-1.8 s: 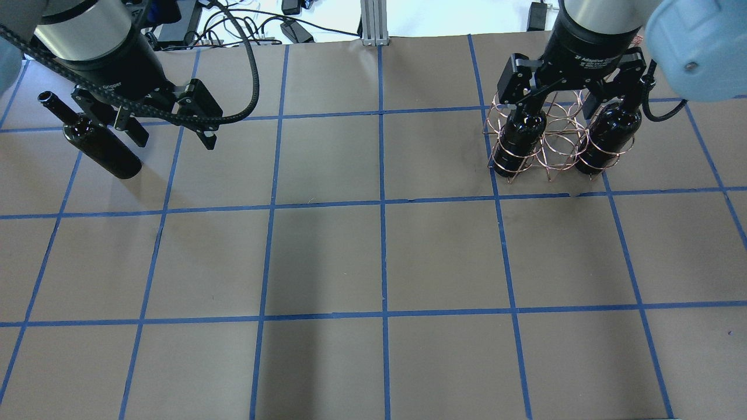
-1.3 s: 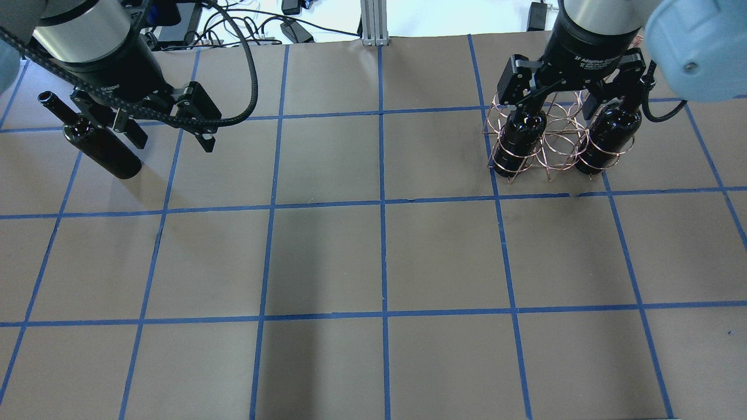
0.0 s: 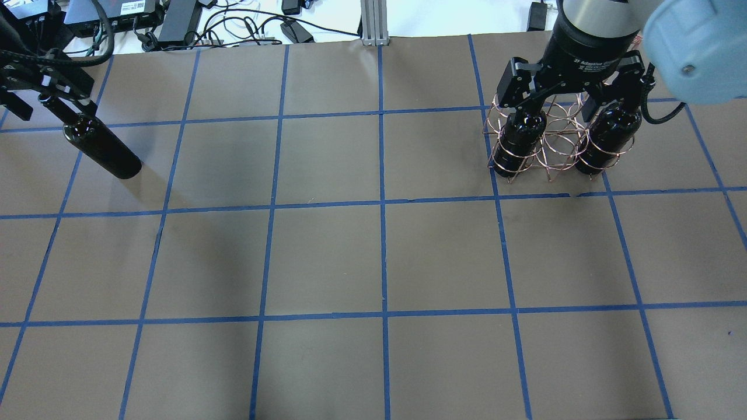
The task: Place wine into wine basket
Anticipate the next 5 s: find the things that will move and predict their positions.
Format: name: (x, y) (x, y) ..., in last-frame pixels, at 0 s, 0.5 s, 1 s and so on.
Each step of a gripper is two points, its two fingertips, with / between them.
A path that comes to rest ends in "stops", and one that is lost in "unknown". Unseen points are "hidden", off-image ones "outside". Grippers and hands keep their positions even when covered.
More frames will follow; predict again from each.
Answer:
dark wine bottle: (98, 141) (98, 141) (98, 141) (98, 141) (98, 141) (98, 141) (98, 141) (100, 142) (117, 130) (161, 123) (227, 140)
robot's left gripper: (34, 115)/(94, 113) (3, 94)/(57, 87) (23, 100)/(69, 92) (39, 105)/(82, 98) (46, 108)/(85, 102) (51, 111)/(84, 105) (57, 112)/(81, 109) (62, 114)/(78, 112) (66, 102)/(82, 99) (127, 89)/(144, 85) (200, 108)/(217, 103)

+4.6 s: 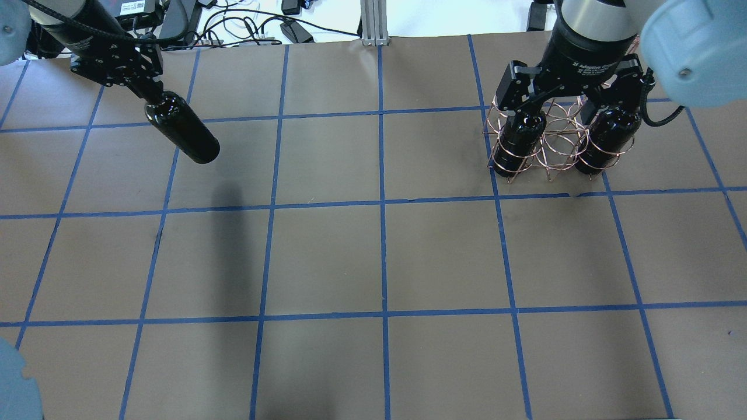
dark wine bottle: (179, 124) (247, 146) (302, 178) (308, 197) (313, 211) (316, 216) (318, 220) stops
robot's left gripper: (145, 93)/(162, 89) (220, 116)/(238, 111) (280, 152)/(297, 148) (290, 171)/(308, 168) (291, 184)/(309, 181) (295, 188)/(313, 186) (295, 192)/(314, 189) (269, 194)/(321, 186) (216, 131)/(272, 118) (120, 107)/(179, 98) (105, 125)/(166, 119)
robot's right gripper: (515, 123)/(580, 120) (515, 123)/(580, 120) (515, 122)/(580, 120) (515, 123)/(580, 120) (515, 122)/(581, 120) (515, 123)/(581, 120) (515, 123)/(581, 120) (515, 124)/(580, 121) (515, 122)/(580, 119) (496, 117)/(560, 117) (412, 117)/(473, 123)

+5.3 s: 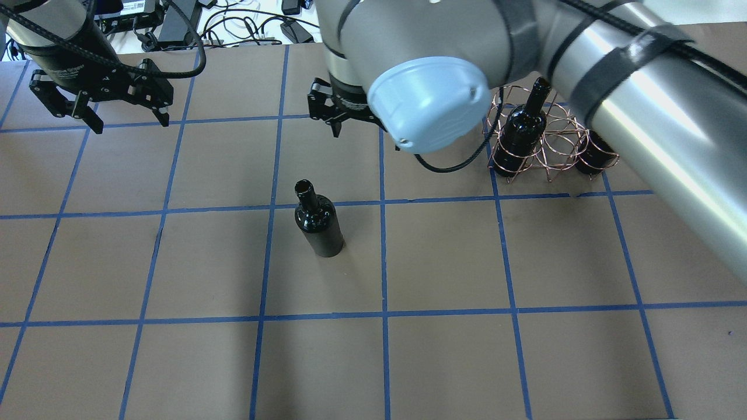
robot's right gripper: (343, 132)/(399, 144) (300, 148)/(351, 164) (293, 174)/(340, 186) (297, 186)/(339, 196) (304, 190)/(321, 195) (321, 178)/(322, 178) (403, 137)/(404, 138) (408, 136)/(413, 138) (306, 154)/(341, 166) (293, 170)/(330, 182) (293, 183)/(328, 192)

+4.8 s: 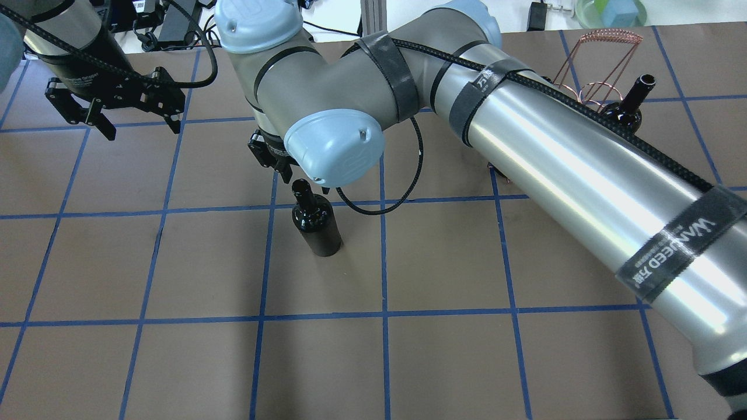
dark wine bottle: (315, 220) (315, 220) (315, 221) (314, 223) (314, 223) (314, 222) (313, 223) (313, 221) (357, 208) (421, 189) (512, 182)
robot's left gripper: (116, 136)/(176, 129) (117, 137)/(176, 131) (117, 138)/(176, 132) (117, 138)/(176, 132) (117, 138)/(176, 132) (117, 138)/(176, 131) (117, 138)/(176, 132) (117, 138)/(176, 131) (117, 138)/(177, 131) (128, 135)/(186, 126) (148, 132)/(204, 122)
robot's right gripper: (292, 179)/(327, 189) (296, 186)/(326, 193) (300, 189)/(318, 193) (304, 189)/(314, 191) (302, 190)/(317, 194) (289, 189)/(331, 199) (293, 194)/(324, 201) (297, 197)/(315, 201) (319, 181)/(338, 186) (410, 155)/(431, 157) (533, 147)/(556, 146)

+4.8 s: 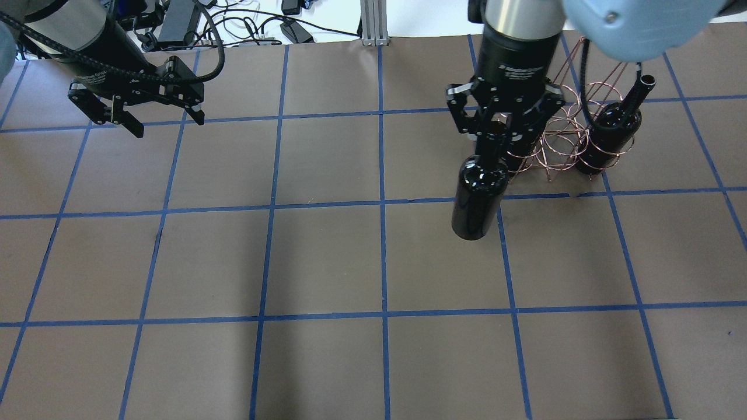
dark wine bottle: (481, 190) (554, 172) (608, 141) (603, 102) (602, 92) (594, 97) (588, 101) (584, 106) (579, 116) (573, 127) (570, 132)
robot's left gripper: (145, 132)/(201, 121) (150, 133)/(208, 127) (151, 132)/(210, 128) (151, 133)/(210, 128) (151, 133)/(210, 129) (151, 133)/(210, 129) (156, 133)/(215, 128) stops
robot's right gripper: (479, 151)/(502, 151) (593, 139)/(616, 136) (620, 103)/(643, 98) (615, 58)/(637, 53) (618, 51)/(640, 47) (610, 50)/(630, 47) (607, 62)/(627, 59) (603, 65)/(623, 62) (597, 79)/(616, 76) (589, 92)/(607, 89) (588, 94)/(607, 91)

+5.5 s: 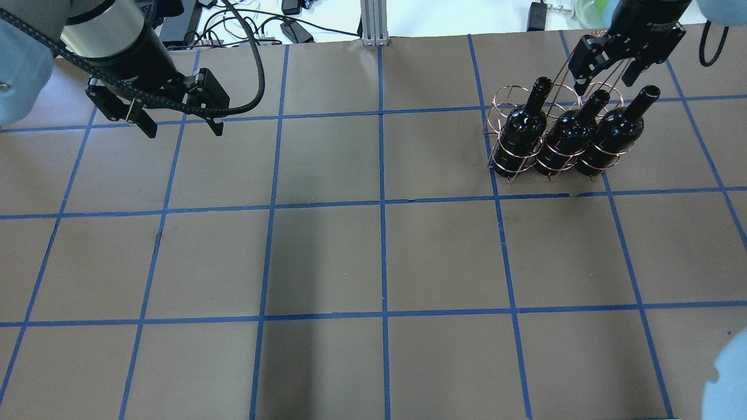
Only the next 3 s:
robot's right gripper: (581, 90)/(626, 81) (593, 82)/(654, 73) (586, 93)/(656, 86) (577, 97)/(651, 93) (567, 98)/(642, 95) (538, 87)/(609, 85) (535, 87)/(606, 85)

